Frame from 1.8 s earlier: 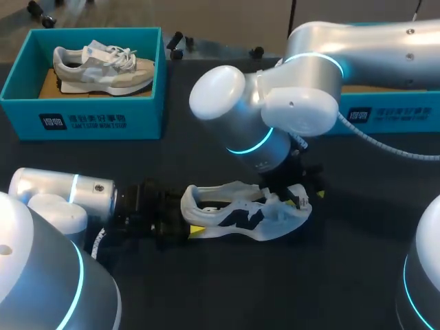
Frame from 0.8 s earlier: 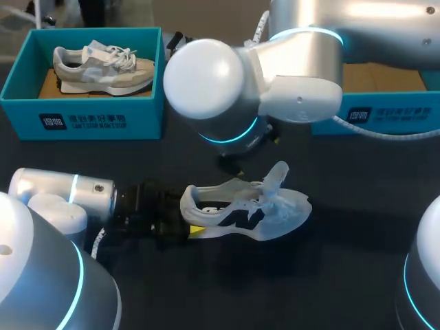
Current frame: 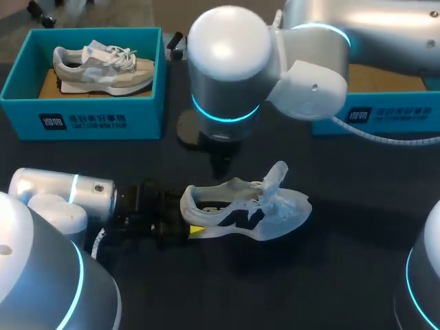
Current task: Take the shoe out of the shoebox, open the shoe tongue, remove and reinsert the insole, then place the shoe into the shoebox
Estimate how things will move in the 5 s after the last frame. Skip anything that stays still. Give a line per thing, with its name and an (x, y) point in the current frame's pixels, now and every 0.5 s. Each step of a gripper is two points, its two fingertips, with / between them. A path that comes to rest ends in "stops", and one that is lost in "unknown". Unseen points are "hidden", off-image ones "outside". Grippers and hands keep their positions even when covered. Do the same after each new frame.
robot's right gripper: (222, 171)/(225, 155) (224, 171)/(224, 171) (226, 180)/(226, 180) (226, 194)/(226, 194) (228, 194)/(228, 194) (223, 200)/(223, 200) (232, 206)/(232, 204) (234, 208)/(234, 198) (233, 213)/(233, 205) (233, 214)/(233, 213) (233, 206)/(233, 206)

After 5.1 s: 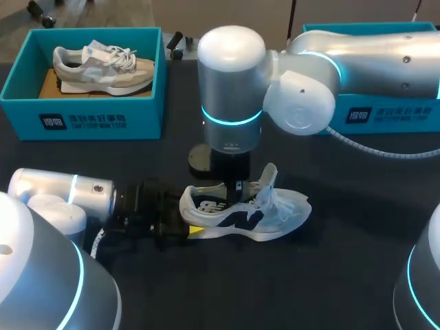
black insole: (245, 212) (245, 206) (241, 200) (233, 197) (226, 194) (224, 194) stops
robot's right gripper: (234, 204)/(234, 204) (238, 190)/(238, 190) (231, 181)/(231, 181) (220, 181)/(220, 181) (211, 177)/(209, 169) (220, 189)/(213, 163) (214, 185)/(213, 161) (207, 182)/(215, 170) (207, 183)/(210, 176) (201, 186)/(202, 182) (199, 188)/(200, 186)

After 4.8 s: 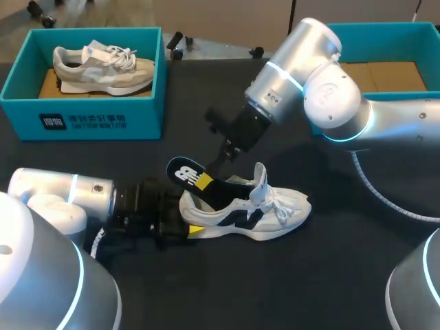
black insole: (224, 194) (220, 187) (216, 175) (211, 160) (206, 145) (199, 124) (190, 100) (202, 87) (214, 84) (233, 84) (260, 83)
robot's right gripper: (199, 188)/(200, 185) (199, 183)/(199, 183) (188, 156)/(188, 155) (179, 128)/(179, 127) (181, 125)/(181, 124) (176, 103)/(176, 103) (169, 72)/(169, 72) (183, 61)/(183, 61) (202, 55)/(202, 55) (215, 52)/(215, 52) (243, 44)/(243, 45)

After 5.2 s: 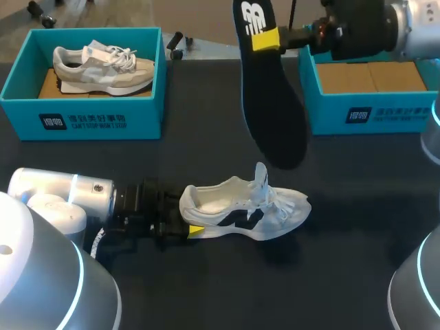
black insole: (271, 82) (267, 103) (264, 122) (264, 131) (267, 132) (270, 133) stops
robot's left gripper: (202, 202)/(203, 228) (202, 202)/(203, 228) (202, 202)/(203, 228) (202, 202)/(203, 228) (202, 202)/(203, 228) (200, 204)/(199, 234) (191, 203)/(191, 233) (178, 200)/(176, 229) (168, 199)/(161, 224) (161, 196)/(153, 220) (167, 190)/(164, 216)
robot's right gripper: (252, 45)/(252, 46) (250, 65)/(250, 66) (241, 85)/(241, 86) (250, 91)/(250, 91) (253, 95)/(253, 95) stops

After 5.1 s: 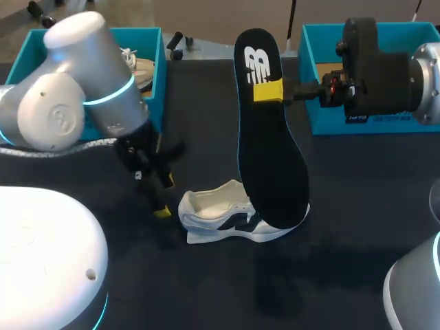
white sneaker with black logo: (244, 212) (244, 212) (244, 212) (244, 212) (244, 212) (244, 212) (244, 212) (244, 212) (244, 213) (241, 209) (234, 198)
robot's left gripper: (169, 188)/(166, 214) (180, 186)/(179, 215) (187, 190)/(187, 220) (193, 193)/(195, 224) (196, 193)/(201, 223) (197, 187)/(203, 217) (208, 170)/(216, 200) (223, 175)/(230, 201) (232, 194)/(235, 207) (235, 203)/(235, 204) (232, 189)/(231, 190)

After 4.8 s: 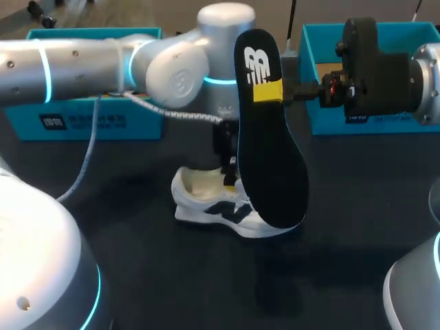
white sneaker with black logo: (237, 202) (229, 192) (224, 193) (221, 195) (223, 187) (229, 197) (232, 202) stops
black insole: (271, 133) (271, 133) (271, 133) (271, 133) (271, 133) (271, 133) (271, 133) (271, 133) (279, 124) (291, 109) (304, 94)
robot's left gripper: (232, 192)/(232, 193) (230, 182)/(229, 182) (229, 182)/(227, 182) (226, 184)/(224, 185) (230, 177)/(229, 177) (238, 192)/(237, 192) (243, 198)/(241, 198) (260, 188)/(234, 188) (265, 154)/(228, 160) (254, 128)/(217, 139) (234, 101)/(201, 119)
robot's right gripper: (253, 95)/(253, 96) (253, 95)/(253, 96) (253, 95)/(253, 96) (253, 95)/(253, 96) (253, 95)/(253, 96) (253, 95)/(253, 96) (253, 95)/(253, 96) (253, 95)/(253, 96) (253, 95)/(253, 96) (273, 72)/(273, 73) (300, 53)/(300, 54)

